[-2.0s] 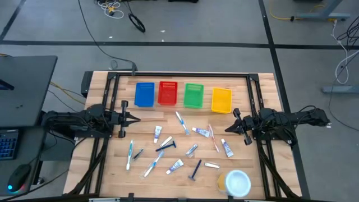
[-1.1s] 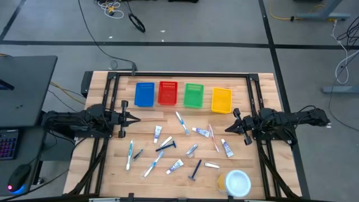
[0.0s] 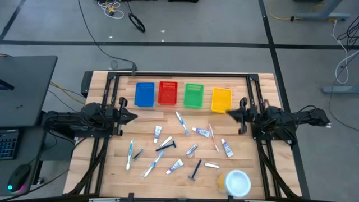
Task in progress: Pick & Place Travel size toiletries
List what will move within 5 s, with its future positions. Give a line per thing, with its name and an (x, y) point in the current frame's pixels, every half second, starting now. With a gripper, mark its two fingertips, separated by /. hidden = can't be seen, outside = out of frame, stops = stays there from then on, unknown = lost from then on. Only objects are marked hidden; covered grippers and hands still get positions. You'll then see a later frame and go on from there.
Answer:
robot's left gripper: (138, 116)/(138, 117) (140, 105)/(141, 107) (154, 107)/(156, 112) (157, 122)/(160, 126) (155, 133)/(158, 137) (155, 131)/(158, 134) (154, 134)/(158, 138) (155, 134)/(159, 138) (155, 132)/(159, 139) stops
robot's right gripper: (226, 109)/(226, 109) (227, 101)/(228, 99) (208, 100)/(209, 97) (205, 104)/(206, 101) (204, 98)/(206, 95) (206, 88)/(208, 85) stops

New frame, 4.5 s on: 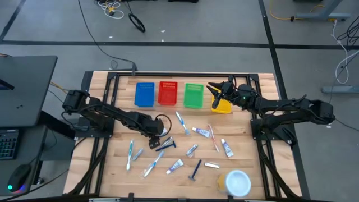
small toothpaste tube: (160, 134) (160, 134) (160, 134) (160, 134) (160, 134) (161, 134) (162, 129) (158, 118) (150, 99) hidden hidden
robot's left gripper: (156, 131)/(158, 139) (156, 131)/(158, 139) (155, 131)/(157, 139) (154, 131)/(156, 139) (154, 131)/(156, 137) (155, 131)/(157, 135) (156, 128)/(158, 132) (156, 122)/(158, 125) (144, 101)/(147, 104) (139, 95)/(142, 97) (142, 95)/(146, 98)

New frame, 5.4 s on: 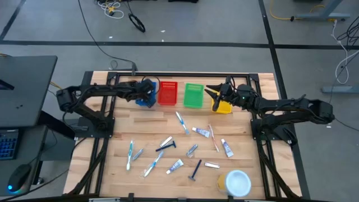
dark blue razor: (166, 146) (166, 146) (166, 146) (166, 146) (166, 146) (166, 146) (166, 145) (169, 136) (166, 108) (166, 93) (168, 94)
robot's left gripper: (144, 92)/(149, 96) (152, 83)/(156, 88) (162, 108)/(163, 111) (165, 135)/(166, 138) (167, 142)/(167, 145) (170, 144)/(170, 148) (167, 144)/(168, 147) (170, 140)/(170, 141) (167, 101)/(168, 102) (170, 92)/(171, 93) (170, 92)/(171, 93)
robot's right gripper: (205, 90)/(206, 86) (197, 99)/(199, 94) (194, 110)/(195, 105) (194, 110)/(195, 105) (193, 109)/(194, 104) stops

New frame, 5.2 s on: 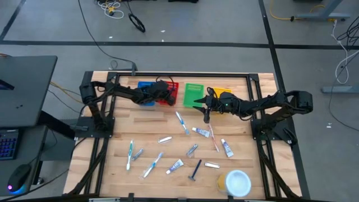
robot's left gripper: (169, 91)/(171, 93) (173, 86)/(175, 88) (167, 103)/(168, 107) (164, 108)/(165, 111) (166, 98)/(167, 102) (165, 94)/(166, 98) (163, 97)/(164, 101) stops
robot's right gripper: (193, 107)/(194, 102) (193, 105)/(195, 100) (193, 105)/(195, 101) (191, 112)/(192, 107) (183, 126)/(184, 121) (185, 129)/(187, 125) (188, 132)/(190, 126) (197, 133)/(200, 127) (191, 141)/(191, 135) (195, 153)/(193, 146) (194, 156)/(192, 149)

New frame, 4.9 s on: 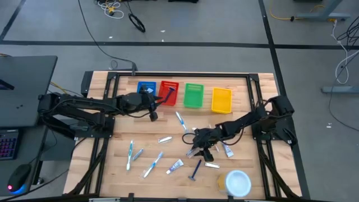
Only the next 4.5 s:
silver nail clipper: (192, 149) (192, 149) (192, 145) hidden hidden (193, 97) stops
robot's right gripper: (195, 156)/(193, 149) (193, 152)/(191, 146) (191, 146)/(191, 144) (193, 97)/(194, 96) (194, 92)/(195, 91) (193, 92)/(196, 90) (189, 95)/(192, 91) (190, 118)/(191, 114) (187, 123)/(188, 119) (185, 124)/(187, 121)

